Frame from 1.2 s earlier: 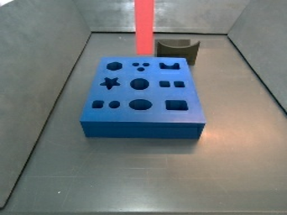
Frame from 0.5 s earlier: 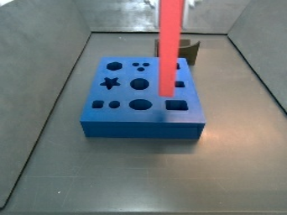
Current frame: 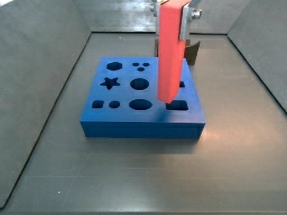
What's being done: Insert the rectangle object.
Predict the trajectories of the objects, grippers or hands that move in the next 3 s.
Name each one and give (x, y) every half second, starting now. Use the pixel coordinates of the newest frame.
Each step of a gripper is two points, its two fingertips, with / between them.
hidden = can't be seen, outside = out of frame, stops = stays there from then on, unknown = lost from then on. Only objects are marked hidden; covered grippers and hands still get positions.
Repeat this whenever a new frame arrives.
red rectangular peg: (171, 52) (172, 62) (173, 68) (179, 69) (181, 76) (179, 86) (176, 92)
robot gripper: (159, 34)/(183, 39) (164, 45)/(182, 53) (170, 51)/(178, 61) (179, 51)/(181, 62) (181, 57)/(183, 68) (179, 68)/(180, 79) (177, 75)/(178, 86)

